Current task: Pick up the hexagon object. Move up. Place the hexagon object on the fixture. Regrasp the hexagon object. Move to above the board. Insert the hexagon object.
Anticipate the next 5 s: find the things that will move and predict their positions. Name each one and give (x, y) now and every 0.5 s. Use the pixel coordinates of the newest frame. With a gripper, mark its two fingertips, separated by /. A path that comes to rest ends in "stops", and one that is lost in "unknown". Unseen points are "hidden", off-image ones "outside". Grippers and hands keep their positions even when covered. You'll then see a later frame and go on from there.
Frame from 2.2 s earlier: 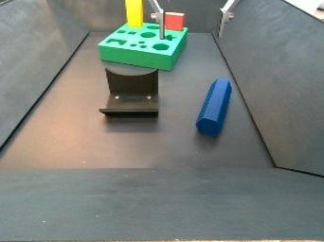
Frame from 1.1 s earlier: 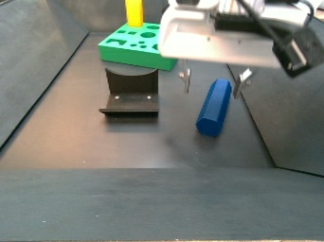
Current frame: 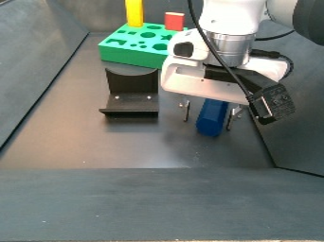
blue hexagonal peg: (214, 107) (212, 104) (214, 101) (216, 91) (219, 76) (223, 52) (210, 37) (197, 22) (184, 7) (165, 8) (148, 12)
gripper: (188, 119)/(225, 126) (200, 118)/(216, 121) (201, 115)/(218, 118) (202, 108)/(219, 111) (204, 91)/(222, 94) (208, 70)/(228, 73) (214, 42)/(236, 45) (196, 32)/(217, 34) (171, 29)/(191, 31) (150, 30)/(169, 32) (133, 33)/(154, 35)

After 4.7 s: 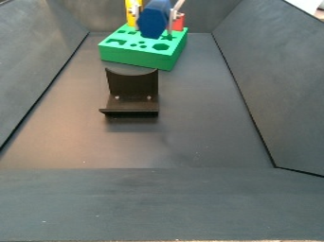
blue hexagonal peg: (157, 9) (141, 14) (132, 17) (130, 30) (132, 52) (132, 68) (131, 73) stops
gripper: (143, 30)/(163, 33) (128, 33)/(149, 35) (117, 32)/(139, 32) (119, 36)/(140, 36) (123, 67)/(141, 67) (123, 93)/(139, 92) (116, 94)/(145, 94) (108, 77)/(146, 76) (103, 51)/(145, 50) (100, 12)/(143, 10) outside

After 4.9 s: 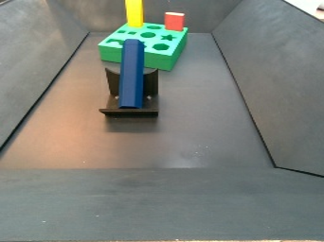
blue hexagonal peg: (132, 74) (132, 74) (132, 74) (132, 74) (132, 74) (132, 74) (132, 74) (132, 74) (128, 65) (119, 44) (109, 17)
gripper: outside outside outside outside outside outside (109, 19)/(150, 15) (113, 49)/(150, 46) (124, 63)/(140, 62) (111, 34)/(128, 32) outside

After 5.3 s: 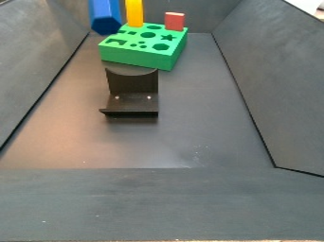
blue hexagonal peg: (103, 3) (145, 0) hidden hidden (171, 0) (170, 0) (167, 5) (163, 12) (159, 20) (158, 22) (161, 22)
gripper: outside outside outside outside outside outside outside (158, 2)/(171, 3) (152, 3)/(166, 5) (151, 3)/(165, 5) (155, 3)/(168, 5)

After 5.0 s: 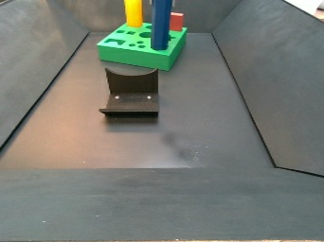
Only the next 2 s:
blue hexagonal peg: (161, 22) (161, 22) (162, 23) (165, 24) (165, 27)
gripper: (155, 3)/(168, 5) (156, 3)/(169, 5) (156, 4)/(169, 5) (158, 7)/(170, 7) (158, 11)/(171, 11)

